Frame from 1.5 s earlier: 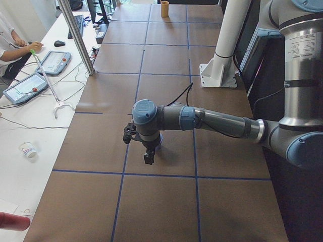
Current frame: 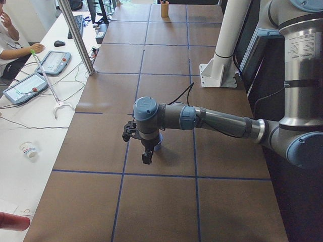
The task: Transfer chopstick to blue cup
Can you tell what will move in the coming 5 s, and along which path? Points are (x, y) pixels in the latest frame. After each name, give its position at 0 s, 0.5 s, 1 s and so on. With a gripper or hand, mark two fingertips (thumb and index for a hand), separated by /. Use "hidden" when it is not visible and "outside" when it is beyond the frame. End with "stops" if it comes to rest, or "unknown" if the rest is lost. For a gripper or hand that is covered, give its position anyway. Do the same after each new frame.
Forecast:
blue cup: (156, 142) (156, 142) (156, 142) (156, 142) (156, 141) (155, 108) (155, 74) (159, 72) (163, 69) stops
hand on the left: (4, 15)/(3, 12) (4, 15)/(3, 11) (4, 14)/(3, 11) (4, 14)/(3, 11) (3, 15)/(2, 11) (3, 15)/(2, 11) (3, 16)/(3, 12) (10, 20)/(11, 19) (16, 24)/(20, 26) (12, 20)/(13, 21) (6, 16)/(5, 15)
robot's left gripper: (150, 162)/(156, 145) (149, 161)/(155, 145) (149, 156)/(152, 141) (155, 152)/(158, 139) (155, 145)/(156, 140) (145, 107)/(145, 106) (158, 75)/(158, 75) (165, 71)/(165, 70) (166, 72)/(165, 70) (163, 65)/(162, 57) (158, 63)/(157, 52)
robot's right gripper: (165, 5)/(162, 1) (164, 5)/(162, 2) (164, 5)/(162, 2) (164, 6)/(162, 3) (164, 6)/(162, 3) (164, 6)/(162, 3) (164, 6)/(161, 3) (164, 6)/(161, 3) (164, 6)/(161, 3) (164, 5)/(161, 2) outside

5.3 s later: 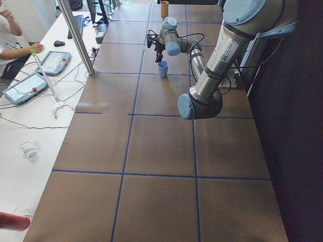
pink chopstick: hidden hidden hidden hidden hidden hidden hidden hidden (139, 7) (146, 22) (153, 40)
hand on the left: (3, 13)/(1, 12) (3, 11)/(2, 8) (3, 9)/(4, 4) (3, 8)/(4, 3) (4, 11)/(6, 6) (17, 22)/(20, 21) (24, 31)/(27, 33) (24, 35)/(22, 38) outside outside outside
robot's left gripper: (157, 62)/(156, 52) (152, 60)/(152, 49) (152, 60)/(151, 49) (152, 60)/(151, 48) (147, 64)/(147, 52) (136, 82)/(138, 70) (133, 92)/(135, 80) (128, 102)/(132, 90) (124, 111)/(130, 100) (125, 117)/(131, 106) (126, 119)/(132, 108)
robot's right gripper: outside (162, 0)/outside (161, 4)/(160, 0) (161, 4)/(160, 2) (159, 2)/(159, 2) outside outside outside outside (139, 24)/(139, 24) (151, 38)/(151, 38)

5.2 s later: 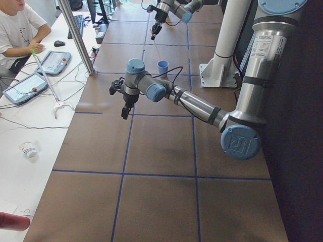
pink chopstick: (155, 45) (160, 54) (160, 57) (159, 60) stops
hand on the right: (41, 44)/(45, 46) (41, 44)/(45, 46) (41, 44)/(45, 46) (41, 44)/(44, 46) (41, 44)/(44, 46) (41, 44)/(44, 46) (41, 44)/(44, 46) (41, 44)/(44, 46) (39, 43)/(43, 45) (36, 37)/(41, 37) (32, 28)/(39, 26)
robot's left gripper: (126, 119)/(132, 108) (126, 119)/(132, 108) (126, 119)/(132, 108) (125, 122)/(131, 111) (116, 145)/(125, 131) (112, 169)/(121, 153) (113, 170)/(122, 153) (117, 168)/(124, 151) (119, 166)/(126, 148) (122, 163)/(130, 146) (125, 165)/(133, 148)
robot's right gripper: (154, 42)/(153, 42) (158, 49)/(157, 49) (158, 53)/(158, 52) (159, 47)/(157, 45) (151, 28)/(150, 24) (149, 10)/(148, 7) (159, 3)/outside (163, 2)/(160, 0) (163, 3)/(161, 1) stops

